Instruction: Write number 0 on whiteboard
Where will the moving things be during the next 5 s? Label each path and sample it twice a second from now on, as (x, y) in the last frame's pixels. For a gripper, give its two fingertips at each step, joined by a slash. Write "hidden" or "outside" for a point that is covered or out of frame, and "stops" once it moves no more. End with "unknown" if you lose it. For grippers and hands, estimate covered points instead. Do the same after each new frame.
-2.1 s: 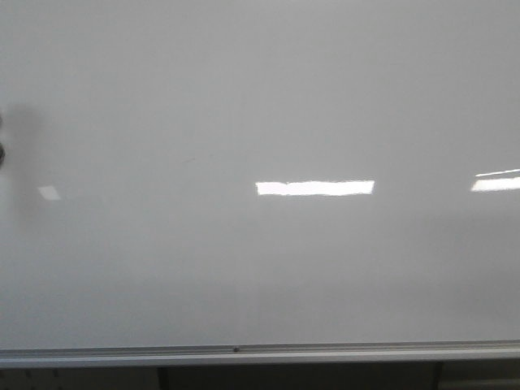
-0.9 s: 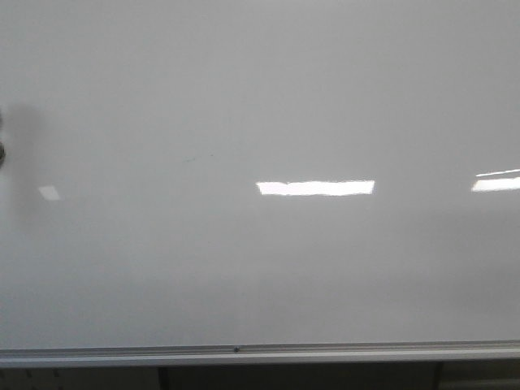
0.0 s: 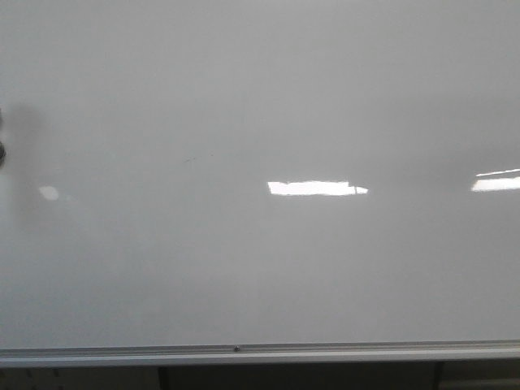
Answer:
white marker with black tip and taped magnet: (1, 154) (1, 154) (1, 154) (1, 154) (1, 152) (34, 151) (91, 151) (149, 151) (168, 142) (172, 135) (167, 137)
left black gripper: outside outside outside (13, 167)/(22, 176) (20, 172)/(28, 179) (51, 182)/(58, 183) (96, 193)/(102, 186) (140, 204)/(147, 190) (155, 205)/(163, 189) stops
right black gripper: outside outside outside outside outside outside outside outside outside (246, 21)/(272, 86) (201, 72)/(229, 101)

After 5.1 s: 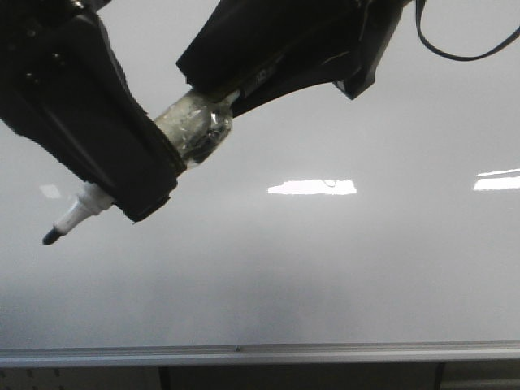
white marker with black tip and taped magnet: (166, 137) (224, 176) (356, 221) (446, 90) (441, 4) (420, 6) (399, 8) (412, 45) (425, 58) (425, 29) (399, 4)
left black gripper: (155, 206)/(165, 188) (161, 199)/(172, 180) (166, 196)/(178, 175) (162, 201)/(174, 180) stops
right black gripper: (193, 81)/(221, 104) (240, 122)/(268, 139) (353, 174)/(378, 180) (444, 78)/(465, 83) outside outside outside outside (411, 32)/(430, 29) (417, 22)/(435, 19) outside

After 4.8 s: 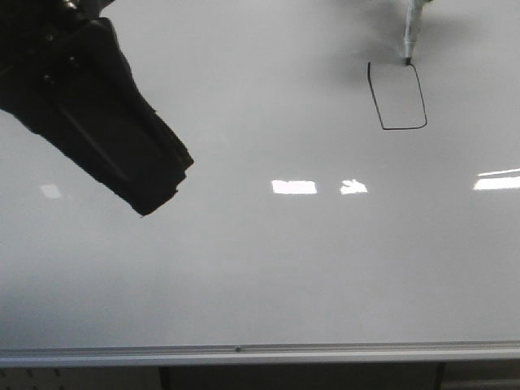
white marker with black tip and taped magnet: (415, 4) (377, 3) (348, 3) (314, 84) (270, 85) (226, 84) (199, 115) (34, 130) hidden hidden hidden
left black gripper: (162, 201)/(174, 180) (162, 201)/(174, 180) (167, 196)/(178, 176) (225, 123)/(197, 173) (227, 121)/(207, 159) (228, 122)/(216, 144) (191, 174)/(197, 159) (26, 164)/(31, 150) outside outside outside
right black gripper: outside outside outside (299, 39)/(323, 54) (260, 27)/(284, 46) (221, 14)/(243, 38) (223, 1)/(232, 13) outside outside outside outside

